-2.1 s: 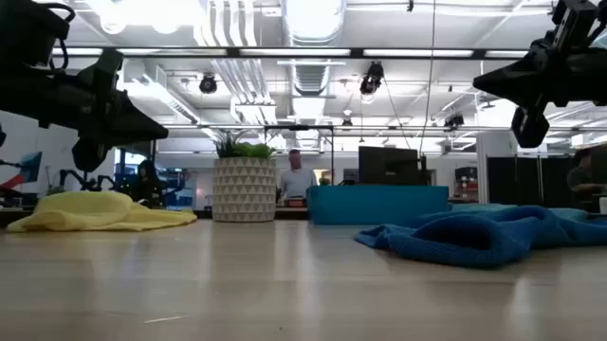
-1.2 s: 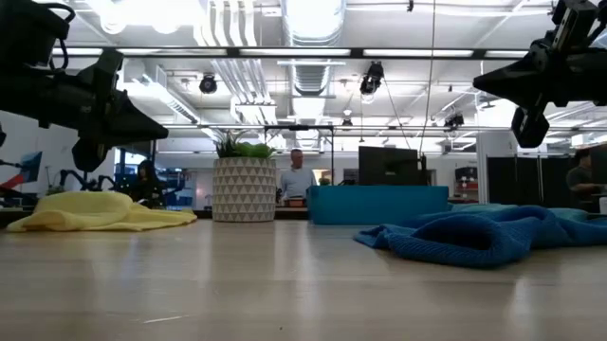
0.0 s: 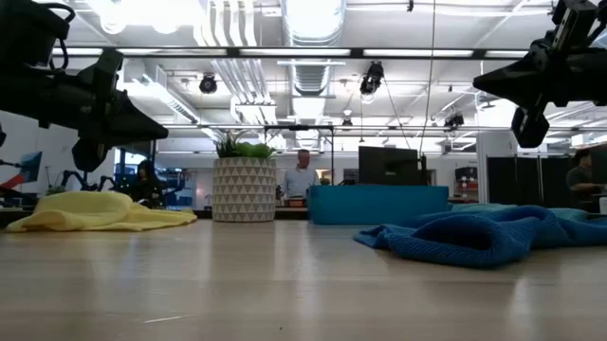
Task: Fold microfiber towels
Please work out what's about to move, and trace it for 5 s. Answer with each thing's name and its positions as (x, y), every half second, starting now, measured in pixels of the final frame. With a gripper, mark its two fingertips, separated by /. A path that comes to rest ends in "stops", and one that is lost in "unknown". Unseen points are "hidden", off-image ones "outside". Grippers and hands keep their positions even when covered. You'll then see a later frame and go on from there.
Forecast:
robot's left gripper: (166, 146)/(166, 146) (166, 146)/(166, 146) (166, 146)/(166, 146) (166, 146)/(166, 146) (166, 146)/(166, 146) (168, 144)/(168, 144) (171, 52)/(171, 52) (146, 19)/(146, 19) (190, 45)/(190, 45) (165, 81)/(165, 81) (166, 116)/(166, 116)

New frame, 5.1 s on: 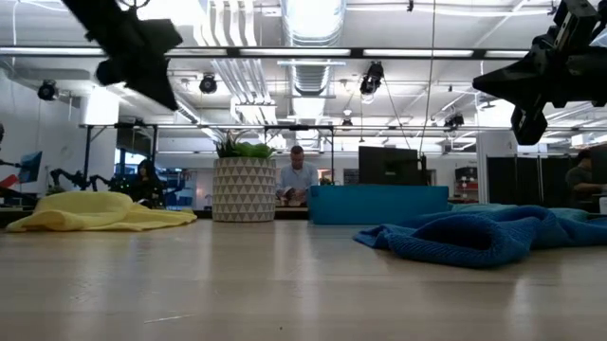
blue microfiber towel: (486, 234) (486, 234) (486, 234) (486, 234) (486, 234) (486, 234) (486, 234) (483, 234) (461, 226) (416, 206) (359, 165)
robot's left gripper: (179, 107)/(179, 107) (128, 144)/(128, 144) (110, 156)/(115, 161) (112, 185)/(124, 192) (274, 136)/(273, 108) (356, 185)/(364, 177) (364, 234)/(384, 228) (354, 252)/(362, 252) (355, 214)/(355, 214) (353, 119)/(353, 119) (339, 38)/(339, 38)
robot's right gripper: (472, 85)/(472, 85) (469, 91)/(469, 91) (471, 61)/(471, 62) (476, 42)/(476, 42) (480, 35)/(480, 35) (482, 37)/(482, 37) (482, 32)/(482, 32) (482, 31)/(482, 31) (481, 32)/(481, 32) (475, 17)/(475, 17) outside/(409, 2)

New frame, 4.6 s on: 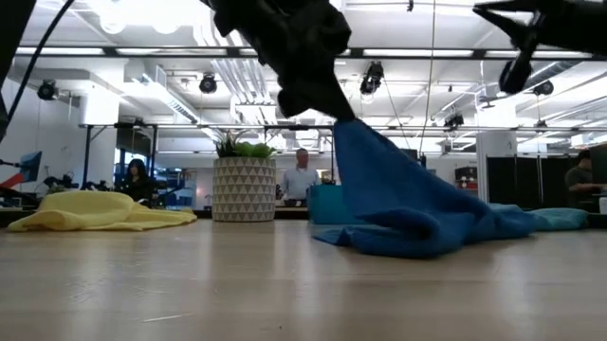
blue microfiber towel: (406, 202) (347, 156) (299, 121) (295, 112) (358, 181) (252, 238) (250, 247) stops
robot's left gripper: (349, 111)/(349, 111) (336, 27)/(336, 27) (304, 8)/(304, 8) outside outside (267, 108)/(267, 108) (246, 168)/(246, 168) (208, 160)/(199, 149) (233, 172)/(234, 172) (236, 201)/(235, 200) (239, 212)/(237, 208)
robot's right gripper: (469, 7)/(469, 7) outside/(391, 1) (339, 2)/(335, 20) outside/(400, 2) outside/(431, 6) (392, 13)/(389, 31) (381, 3)/(378, 23) outside/(384, 11) outside/(385, 5) outside outside

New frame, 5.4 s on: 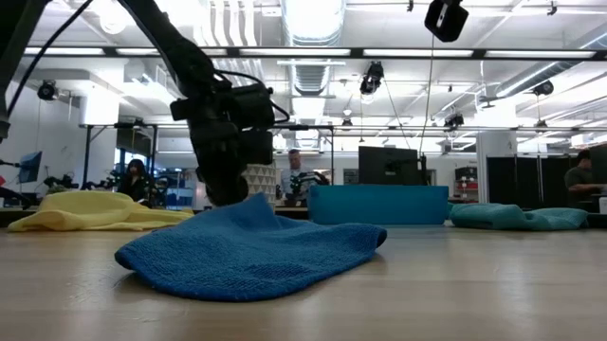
blue microfiber towel: (249, 250) (249, 234) (250, 169) (221, 152) (237, 102) (210, 102) (204, 96) (218, 91) (245, 70) (320, 32) (322, 44)
robot's left gripper: (237, 225)/(235, 219) (252, 142)/(252, 142) (250, 33)/(250, 33) outside outside outside outside outside outside outside outside
robot's right gripper: outside outside outside outside outside outside outside/(243, 1) (230, 2)/(229, 31) outside/(270, 15) outside outside

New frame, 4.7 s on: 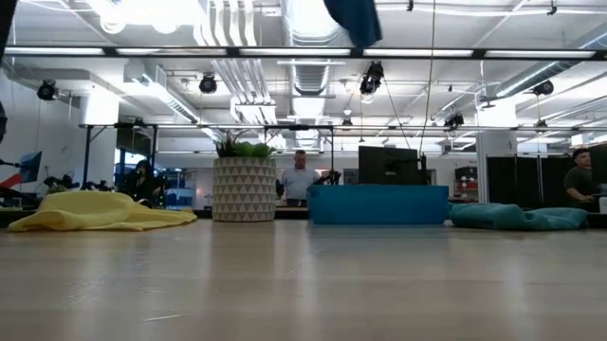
blue microfiber towel: (354, 16) (301, 63) (249, 109) (261, 117) (282, 107) (283, 99) (301, 81) (313, 62) (285, 75) (294, 78) (293, 79)
robot's right gripper: outside outside outside outside outside outside outside outside outside outside/(294, 14) (285, 34)/(291, 54)

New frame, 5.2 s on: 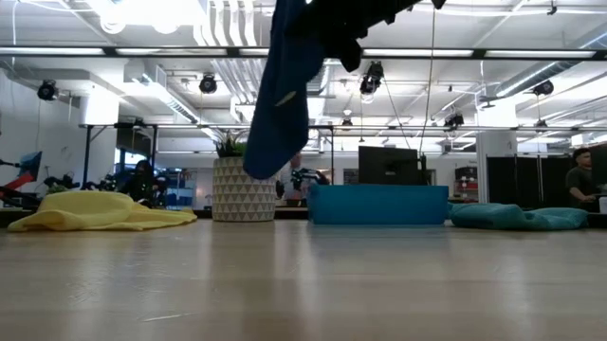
blue microfiber towel: (284, 81) (308, 81) (324, 84) (360, 91) (470, 110) (530, 132) (527, 130) (524, 128) (564, 128) (550, 120) (537, 112)
robot's right gripper: (286, 37)/(291, 52) (322, 47)/(322, 47) (393, 17)/(393, 17) outside outside outside outside outside outside outside outside

